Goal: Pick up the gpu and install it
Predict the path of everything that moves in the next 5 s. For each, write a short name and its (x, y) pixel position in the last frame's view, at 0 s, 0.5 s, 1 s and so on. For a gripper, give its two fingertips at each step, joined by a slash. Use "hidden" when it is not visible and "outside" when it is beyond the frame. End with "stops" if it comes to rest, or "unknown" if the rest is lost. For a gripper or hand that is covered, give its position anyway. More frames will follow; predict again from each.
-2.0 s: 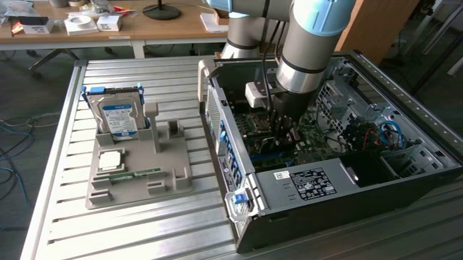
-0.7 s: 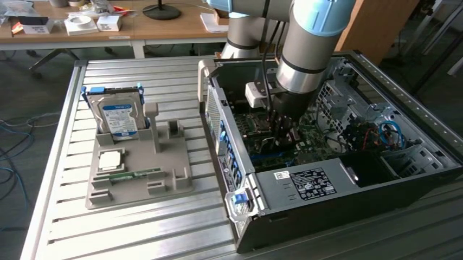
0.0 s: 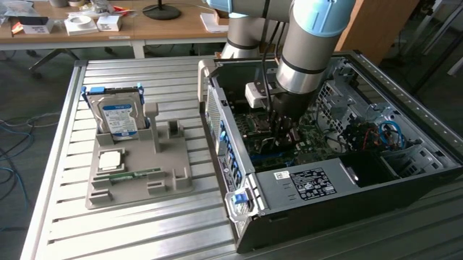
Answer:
gripper: (272, 139)/(275, 145) (272, 139)/(275, 145) (272, 139)/(275, 145) (272, 139)/(275, 146) (272, 138)/(275, 146) (272, 137)/(276, 145) (273, 135)/(277, 143) (274, 132)/(278, 140) (275, 129)/(279, 137) (277, 125)/(281, 133) (278, 122)/(282, 130)

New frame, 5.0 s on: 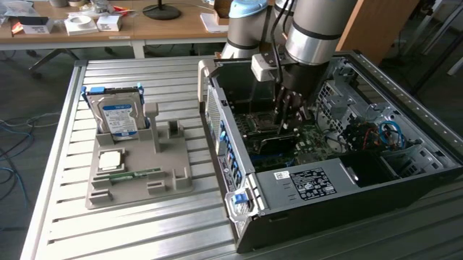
gripper: (278, 122)/(282, 130) (279, 119)/(283, 127) (280, 118)/(284, 126) (281, 116)/(285, 124) (281, 115)/(285, 124) (281, 115)/(286, 124) stops

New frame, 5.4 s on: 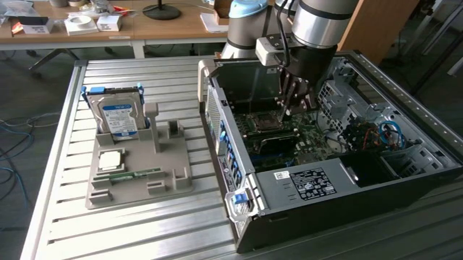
gripper: (284, 115)/(285, 118) (284, 116)/(285, 116) (284, 116)/(284, 117) (283, 119)/(284, 119) (283, 120)/(283, 120) (278, 119)/(278, 119) (277, 120)/(277, 120) (275, 122)/(276, 123) stops

